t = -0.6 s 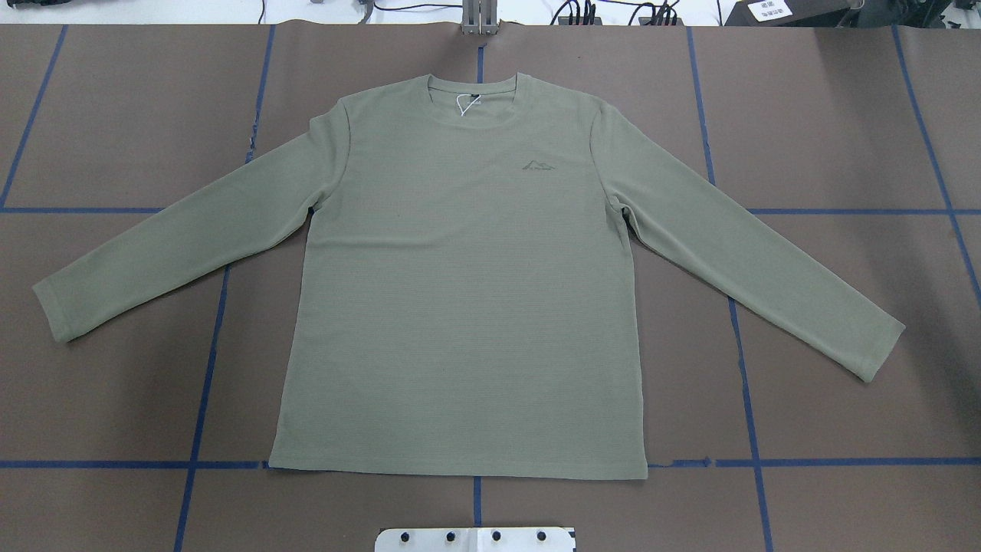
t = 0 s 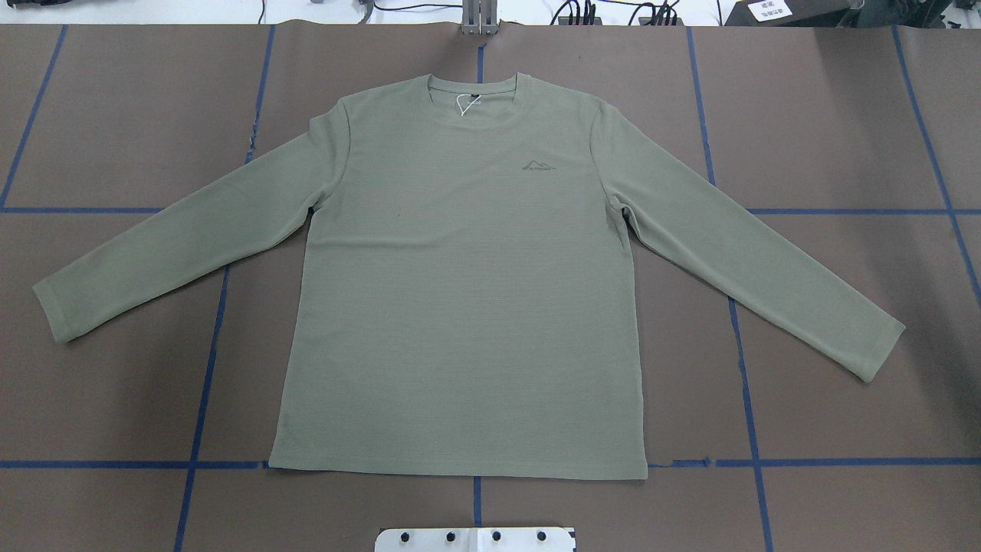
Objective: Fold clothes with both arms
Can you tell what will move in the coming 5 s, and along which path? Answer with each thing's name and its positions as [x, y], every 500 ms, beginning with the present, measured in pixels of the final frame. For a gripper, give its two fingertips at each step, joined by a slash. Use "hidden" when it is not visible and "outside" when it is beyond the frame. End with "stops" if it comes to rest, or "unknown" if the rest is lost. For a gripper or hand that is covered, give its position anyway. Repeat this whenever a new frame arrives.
robot's right gripper: outside [978, 219]/outside [912, 246]/[960, 247] [875, 279]/[922, 290] [867, 295]/[915, 313] [871, 305]/[917, 325] [873, 312]/[917, 332] [868, 317]/[912, 336] [873, 322]/[906, 336] [890, 331]/[891, 331] [889, 329]/[890, 330]

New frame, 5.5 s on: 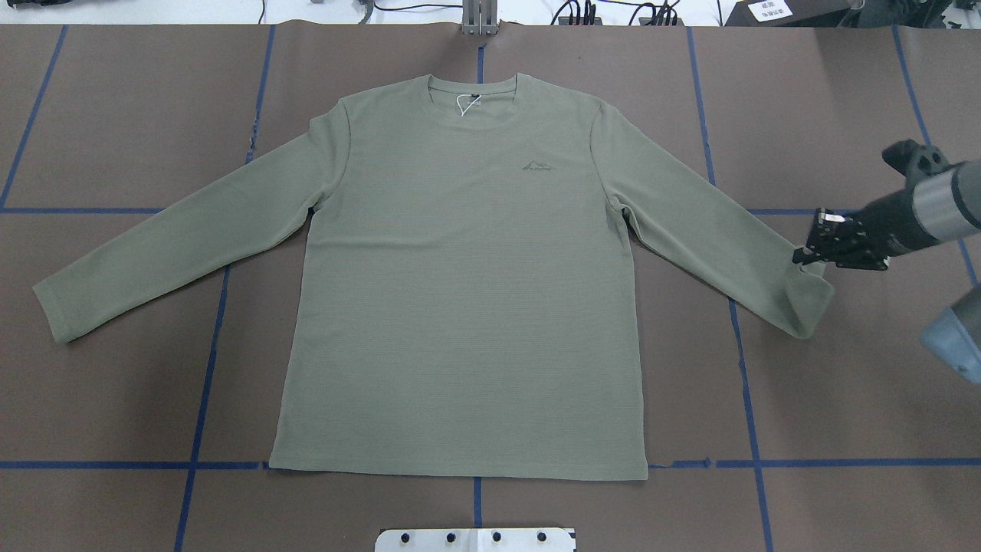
sage green long-sleeve shirt: [466, 270] [448, 269] [429, 270] stops
robot's left gripper: outside outside outside outside outside outside outside outside outside/[30, 247] [2, 263]/[47, 265] [16, 281]/[58, 284]
robot's right gripper: [792, 258]/[793, 259] [627, 148]/[628, 148] [442, 70]/[443, 71] [358, 121]/[359, 122] [319, 123]/[320, 123] [320, 129]/[323, 130] [277, 130]/[321, 154] [306, 98]/[362, 135] [391, 86]/[442, 123] [423, 78]/[472, 116] [426, 76]/[474, 115]

